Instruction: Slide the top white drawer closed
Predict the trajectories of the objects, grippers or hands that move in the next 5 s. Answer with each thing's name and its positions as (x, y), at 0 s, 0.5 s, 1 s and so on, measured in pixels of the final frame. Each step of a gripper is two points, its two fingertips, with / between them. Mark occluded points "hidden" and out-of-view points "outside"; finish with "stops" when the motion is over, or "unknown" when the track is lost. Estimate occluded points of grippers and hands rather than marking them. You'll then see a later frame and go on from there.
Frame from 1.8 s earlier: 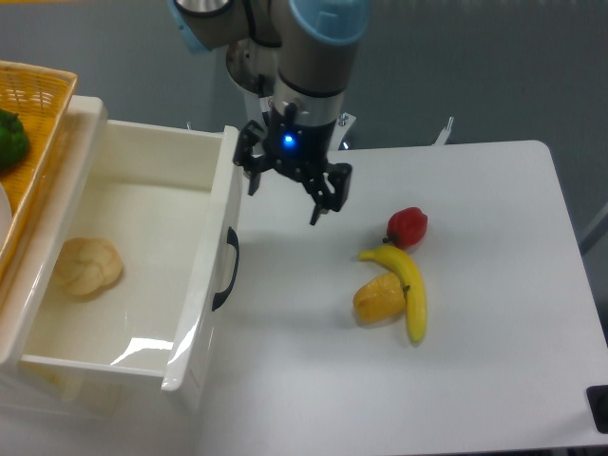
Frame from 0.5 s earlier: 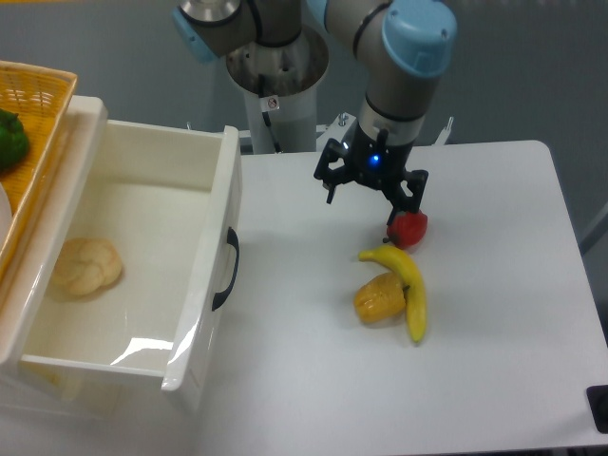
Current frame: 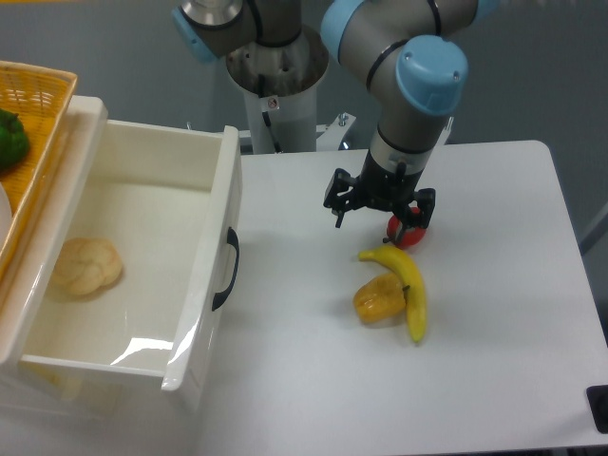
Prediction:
top white drawer with black handle: (133, 256) (133, 256) (133, 256) (133, 256) (133, 256) (133, 256) (133, 256) (129, 255) (126, 254) (117, 253) (102, 254)
round bread roll: (86, 267) (86, 267) (86, 267) (86, 267) (86, 267) (86, 267) (86, 267) (83, 266) (79, 265) (70, 263) (54, 261)
gripper: (396, 236)/(341, 225) (384, 251)/(331, 243) (360, 264)/(309, 254) (342, 273)/(291, 263) (338, 291)/(287, 280) (326, 297)/(275, 284) (317, 299)/(266, 285) (308, 300)/(257, 285) (301, 302)/(250, 285) (291, 302)/(240, 284) (273, 302)/(222, 283)

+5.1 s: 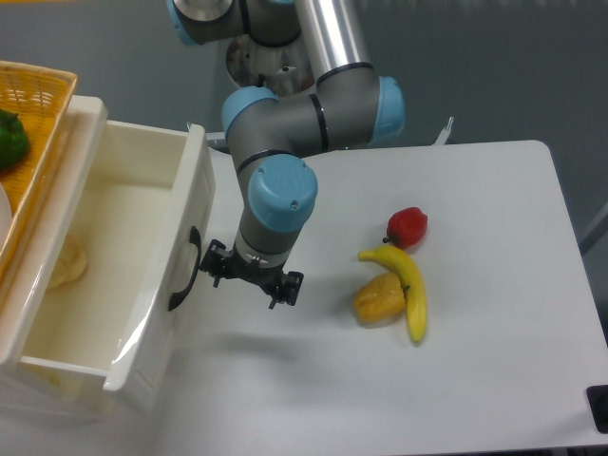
top white drawer with black handle: (101, 255) (89, 252) (77, 250) (66, 247) (56, 245) (48, 244) (42, 244) (37, 243) stops
gripper: (271, 302)/(220, 283) (256, 302)/(205, 281) (245, 300)/(194, 278) (229, 297)/(178, 273) (219, 296)/(169, 271) (211, 294)/(161, 268) (201, 292)/(152, 266) (193, 291)/(144, 265) (198, 290)/(148, 265) (252, 295)/(199, 274) (317, 292)/(264, 272)

